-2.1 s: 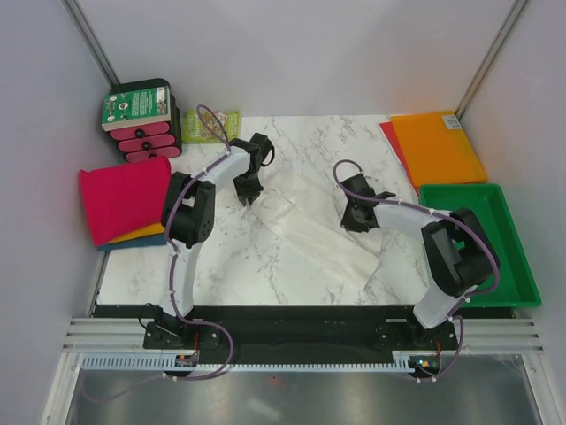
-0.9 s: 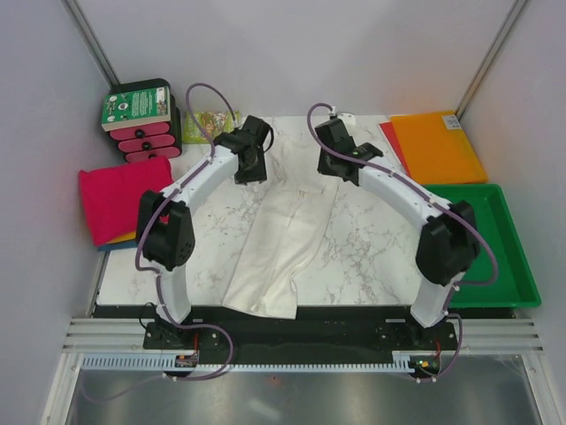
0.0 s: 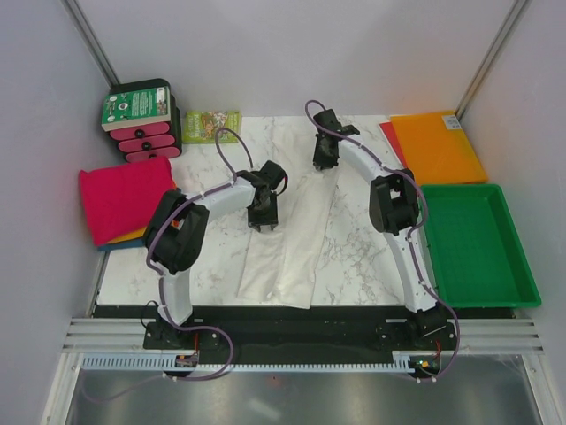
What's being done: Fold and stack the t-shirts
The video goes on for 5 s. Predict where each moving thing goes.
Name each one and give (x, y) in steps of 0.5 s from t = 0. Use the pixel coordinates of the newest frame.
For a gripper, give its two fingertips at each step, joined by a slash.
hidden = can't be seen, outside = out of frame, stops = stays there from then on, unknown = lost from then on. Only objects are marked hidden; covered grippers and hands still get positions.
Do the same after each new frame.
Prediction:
white t-shirt: (290, 218) (294, 204) (294, 204) (294, 204) (306, 210) stops
robot's left gripper: (260, 229)/(272, 228) (261, 215)/(274, 213) (232, 231)/(247, 228) (228, 252)/(241, 249) (258, 273)/(271, 273) (245, 262)/(261, 260) (243, 266)/(259, 265) (241, 270)/(257, 268) (247, 283)/(267, 281) (261, 289)/(276, 289) (264, 293)/(273, 293)
robot's right gripper: (319, 168)/(323, 168) (318, 156)/(325, 158) (307, 174)/(314, 175) (323, 201)/(330, 202) (336, 220)/(343, 222) (312, 245)/(314, 245) (293, 280)/(293, 280) (301, 295)/(303, 295) (293, 259)/(300, 259) (303, 258)/(310, 257) (309, 262)/(316, 262)

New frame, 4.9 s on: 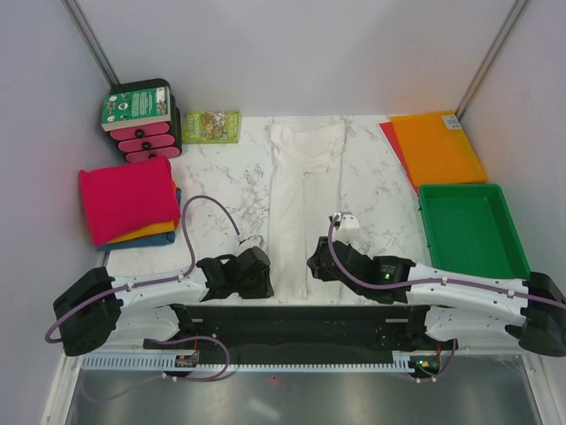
white t-shirt: (306, 211) (306, 211) (306, 211) (306, 211) (306, 211) (305, 212) (304, 215) (306, 204) (307, 188) (306, 184) (306, 182)
robot's left gripper: (263, 293)/(273, 292) (272, 295)/(272, 295) (272, 295)/(272, 295) (270, 295)/(270, 295) (269, 295)/(269, 295) (267, 296)/(267, 296) (264, 293)/(264, 293) (265, 268)/(265, 268) (266, 213)/(266, 213) (272, 186)/(272, 186) (276, 176)/(276, 176)
robot's right gripper: (309, 262)/(316, 261) (318, 268)/(325, 268) (329, 295)/(345, 295) (332, 292)/(348, 294) (334, 296)/(346, 298) (336, 299)/(336, 299) (331, 299)/(331, 299) (336, 271)/(336, 271) (347, 211)/(347, 211) (338, 188)/(338, 188) (340, 184)/(340, 184)

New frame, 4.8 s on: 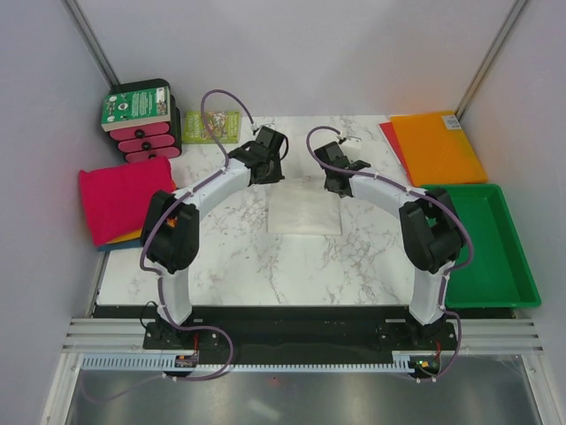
white t-shirt: (306, 182) (306, 182) (306, 182) (307, 197) (308, 214) (309, 223) stops
robot's left gripper: (275, 178)/(275, 178) (267, 179)/(279, 177) (282, 201)/(285, 201) (278, 227)/(280, 227) (267, 265)/(270, 265) (251, 256)/(269, 255) (246, 280)/(264, 279) (255, 278)/(272, 276) (270, 277)/(270, 277) stops
robot's right gripper: (340, 185)/(340, 185) (333, 178)/(343, 180) (327, 202)/(327, 202) (322, 220)/(322, 220) (326, 258)/(326, 258) (325, 224)/(334, 226) (336, 245)/(344, 246) (336, 255)/(343, 256) (339, 258)/(346, 259) (338, 280)/(348, 281) (338, 280)/(349, 283)

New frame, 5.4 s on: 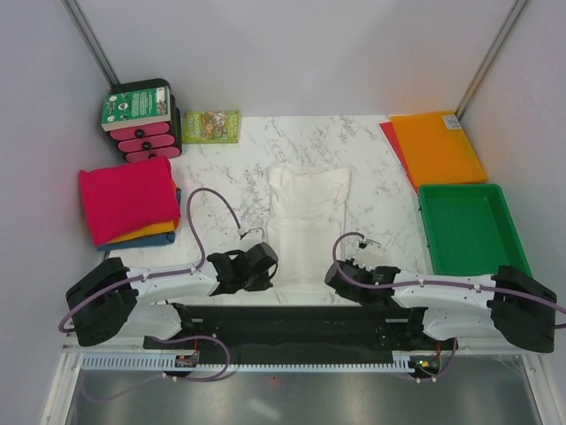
white t-shirt: (307, 228) (308, 229) (309, 217) (310, 202) (309, 195) (309, 191) (309, 191) (308, 206) (307, 214) stops
robot's left gripper: (269, 282)/(269, 282) (266, 282)/(266, 282) (275, 251)/(275, 251) (275, 194)/(275, 194) (282, 161)/(282, 161) (274, 162)/(287, 160) (280, 187)/(287, 186) (283, 219)/(288, 219) (261, 220)/(285, 217) (185, 206)/(215, 194) (183, 223)/(211, 221)
robot's right gripper: (341, 287)/(341, 287) (339, 281)/(339, 281) (342, 243)/(342, 243) (347, 189)/(347, 189) (341, 163)/(341, 163) (336, 165)/(347, 167) (324, 186)/(324, 186) (323, 208)/(323, 208) (326, 209)/(331, 210) (351, 174)/(384, 180) (362, 201)/(395, 205)

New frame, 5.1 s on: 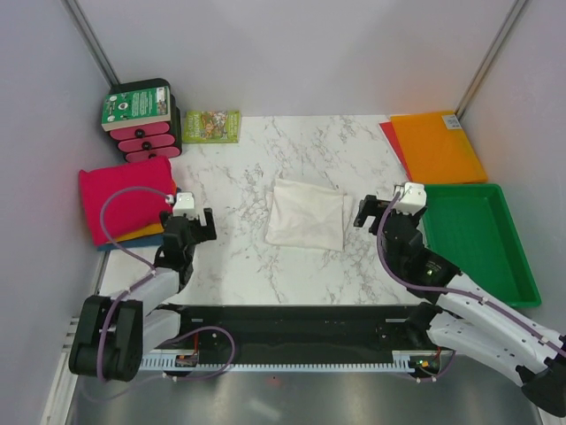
robot's left gripper: (182, 220)/(210, 218) (196, 204)/(222, 209) (191, 202)/(218, 205) (192, 202)/(218, 205) (209, 167)/(235, 174) (235, 191)/(254, 201) (245, 200)/(263, 210) (247, 198)/(267, 204) (263, 219)/(283, 221) (266, 214)/(285, 215) (269, 216)/(282, 217)
robot's right gripper: (362, 202)/(394, 206) (348, 203)/(379, 206) (341, 193)/(373, 194) (357, 197)/(357, 197) (309, 198)/(310, 198) (298, 183)/(298, 183) (300, 178)/(300, 178) (305, 142)/(305, 142) (314, 199)/(314, 199) (314, 211)/(314, 211) (314, 213)/(314, 213)

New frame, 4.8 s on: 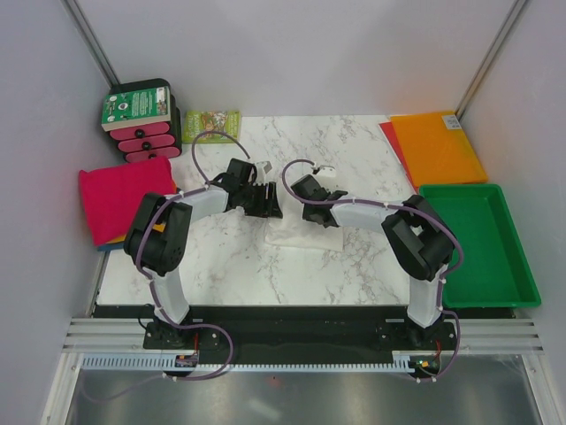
white t-shirt: (307, 215) (307, 215) (306, 222) (279, 217) (211, 175) (204, 175) (175, 167) (148, 166) (142, 180) (127, 189) (124, 194)
robot's left gripper: (269, 216)/(282, 217) (275, 219)/(278, 219) (275, 226)/(275, 226) (254, 208)/(254, 208) (206, 159)/(206, 159) (190, 148)/(190, 148) (165, 147)/(165, 147) (122, 147)/(122, 147) (107, 173)/(107, 173) (83, 195)/(83, 195) (66, 204)/(93, 203)
robot's right gripper: (314, 213)/(314, 213) (314, 213)/(314, 213) (303, 203)/(318, 204) (310, 178)/(327, 181) (321, 189)/(338, 191) (325, 195)/(341, 197) (325, 201)/(341, 202) (323, 201)/(338, 203) (322, 204)/(337, 206) (323, 209)/(338, 211) (319, 213)/(334, 215)

